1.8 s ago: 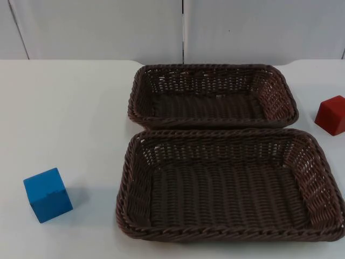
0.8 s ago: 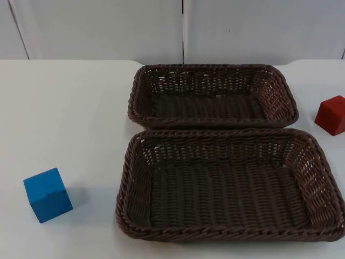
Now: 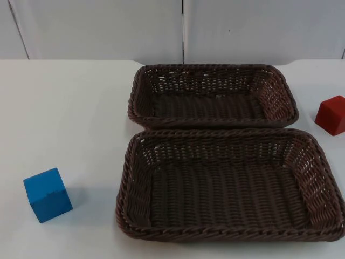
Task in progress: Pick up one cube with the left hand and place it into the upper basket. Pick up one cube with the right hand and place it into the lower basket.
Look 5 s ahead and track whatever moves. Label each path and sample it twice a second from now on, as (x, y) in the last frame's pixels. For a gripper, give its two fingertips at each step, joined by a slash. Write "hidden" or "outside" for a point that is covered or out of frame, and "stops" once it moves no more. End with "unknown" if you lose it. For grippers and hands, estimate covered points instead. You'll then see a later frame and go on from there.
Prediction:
blue cube: (48, 195) (48, 195) (48, 195) (48, 195) (48, 195) (48, 195) (48, 195) (47, 194) (43, 191) (33, 130) (32, 132)
robot's left gripper: outside outside/(7, 111) outside/(36, 127) (23, 140)/(79, 131) (16, 157)/(72, 142) (17, 184)/(72, 164) (20, 213)/(73, 193) (22, 208)/(72, 190) (34, 205)/(63, 192) (28, 143)/(57, 130) (27, 142)/(57, 133)

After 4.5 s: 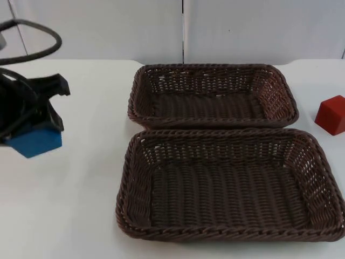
blue cube: (33, 130) (32, 132) (43, 101) (63, 68) (113, 60) (163, 51) (178, 68) (186, 84) (186, 97) (188, 96) (192, 94)
robot's left gripper: (28, 143)/(57, 130) (27, 142)/(57, 133) (39, 128)/(69, 121) (57, 75)/(85, 67) (121, 62)/(147, 56) (161, 53)/(184, 49) (182, 60)/(204, 57) (182, 80)/(203, 78) (180, 97)/(200, 95) (179, 98)/(201, 95) (185, 72)/(215, 67)

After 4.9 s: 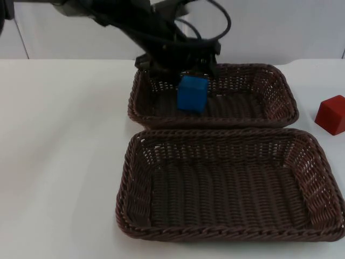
robot's left gripper: (184, 80)/(214, 74) (181, 23)/(214, 19) outside outside outside outside (23, 16)/(77, 19) outside/(26, 10) outside/(20, 24) stops

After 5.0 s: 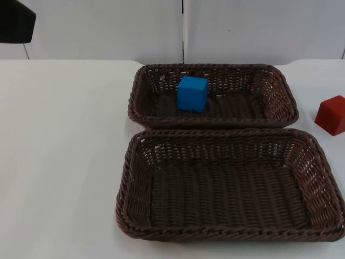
red cube: (334, 115) (334, 115) (334, 115) (334, 115) (334, 115) (334, 115) (334, 115) (339, 99) (343, 84) hidden hidden
robot's right gripper: outside outside outside outside outside (329, 100)/outside (315, 114)/outside (318, 121)/(341, 115) (332, 79)/outside outside outside

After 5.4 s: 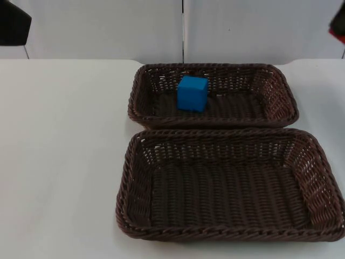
red cube: (344, 30) (296, 37) (258, 63) (226, 102) (219, 141) (218, 168) (219, 178) (221, 183) stops
robot's right gripper: (341, 29)/outside (272, 41)/(290, 33) (223, 88)/(239, 75) (200, 115)/(216, 99) (200, 153)/(214, 137) (202, 182)/(215, 165) (203, 191)/(215, 173) (202, 193)/(216, 172) (201, 182)/(215, 161) (196, 105)/(215, 85) (211, 11)/outside

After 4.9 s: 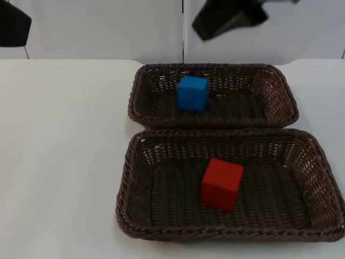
robot's left gripper: outside/(13, 26) outside/(13, 31) outside outside outside outside outside outside outside outside outside
robot's right gripper: (207, 28)/(231, 10) outside outside outside outside outside outside outside outside outside outside

